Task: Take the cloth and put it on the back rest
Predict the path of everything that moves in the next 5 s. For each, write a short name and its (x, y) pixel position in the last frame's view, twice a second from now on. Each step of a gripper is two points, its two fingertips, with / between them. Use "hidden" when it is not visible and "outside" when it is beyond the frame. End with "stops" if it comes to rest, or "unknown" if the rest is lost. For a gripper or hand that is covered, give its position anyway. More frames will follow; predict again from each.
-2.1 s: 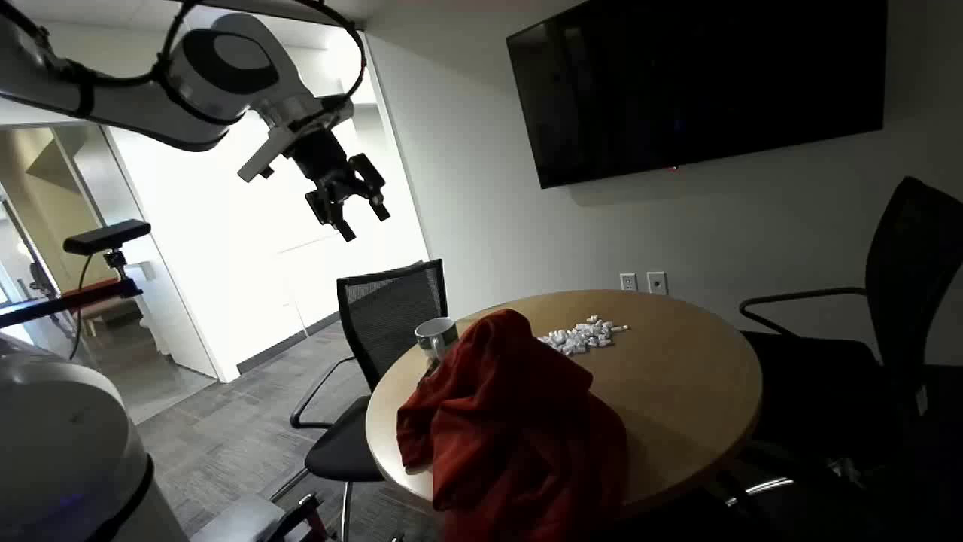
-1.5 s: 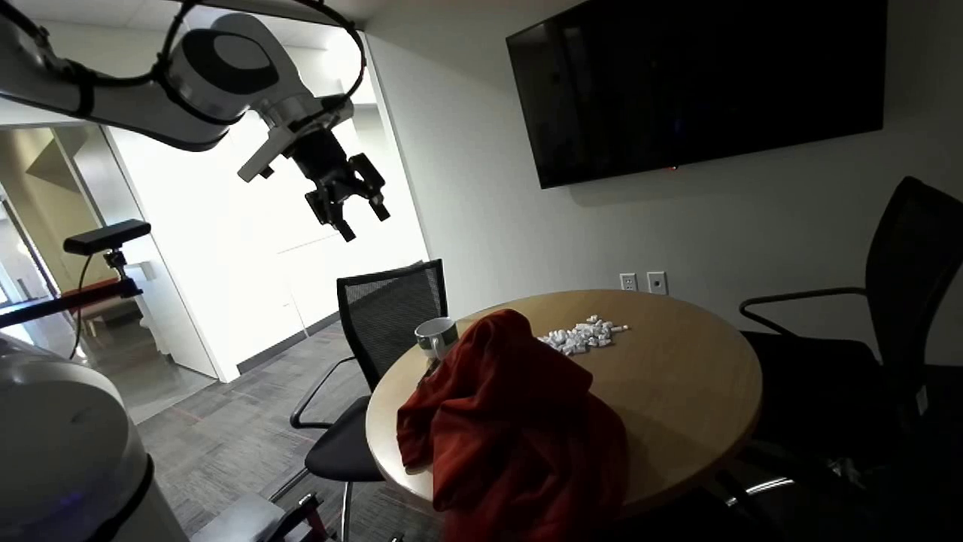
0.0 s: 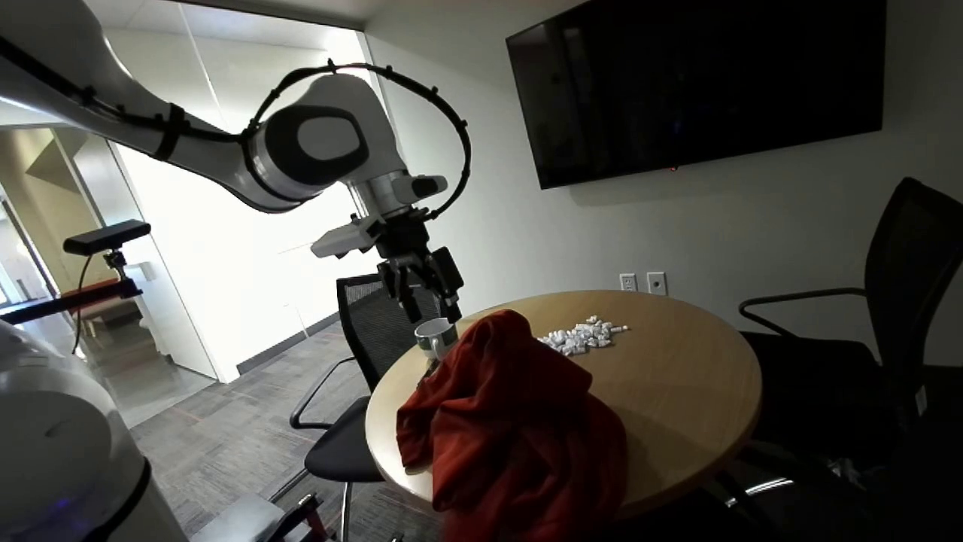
red hoodie: (515, 437) (515, 437) (515, 437) (515, 437) (515, 437) (515, 437) (515, 437) (518, 439) (524, 441) (546, 440) (574, 438)
gripper: (456, 319)/(419, 320) (496, 396)/(453, 390) (511, 414)/(466, 405) (544, 426)/(488, 432) (564, 434)/(505, 444) (579, 414)/(528, 440) (572, 425)/(526, 452) (585, 427)/(556, 447) (582, 436)/(577, 439) (612, 417)/(609, 420) (664, 360)/(660, 364)

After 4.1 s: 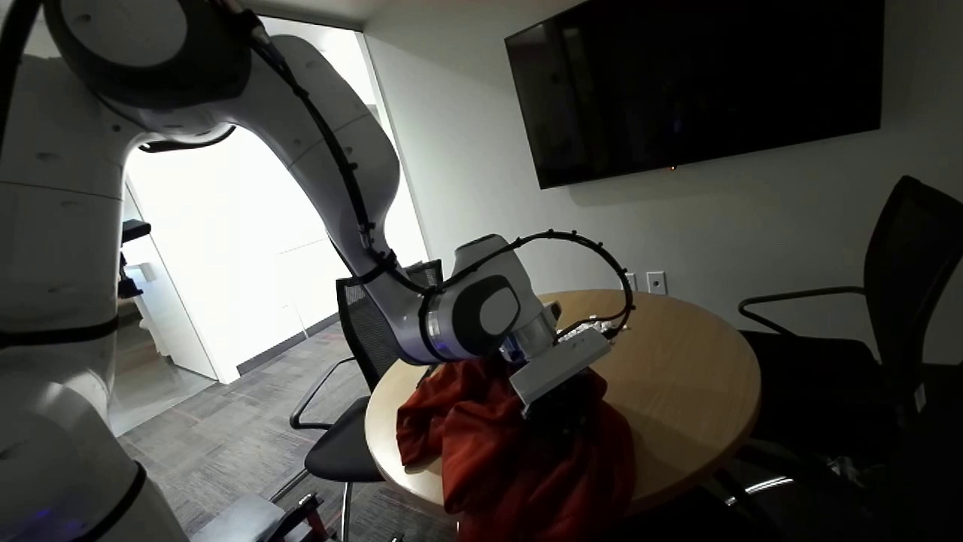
red hoodie: (525, 441) (553, 440) (582, 438) (615, 435) (719, 410) (778, 384) (793, 370) (804, 351) (822, 339) (857, 370) (868, 437)
gripper: (582, 437)/(579, 439) (630, 399)/(627, 402) (667, 347)/(662, 351) (666, 340)/(662, 344) (745, 242)/(739, 248) (834, 136)/(826, 144) (893, 57)/(882, 67) (889, 60)/(879, 70) outside outside outside

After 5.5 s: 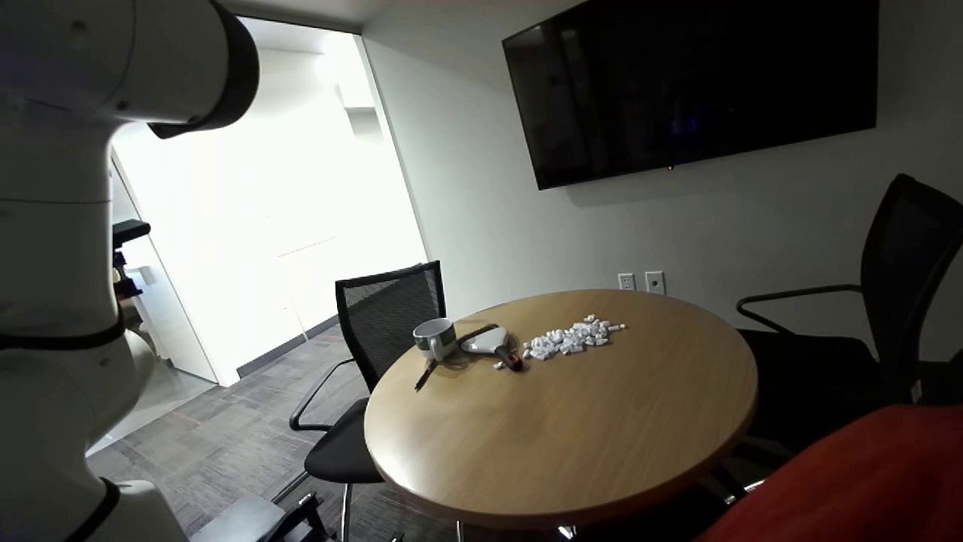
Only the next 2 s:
gripper: outside outside outside outside/(830, 8) (766, 98)/(673, 159)

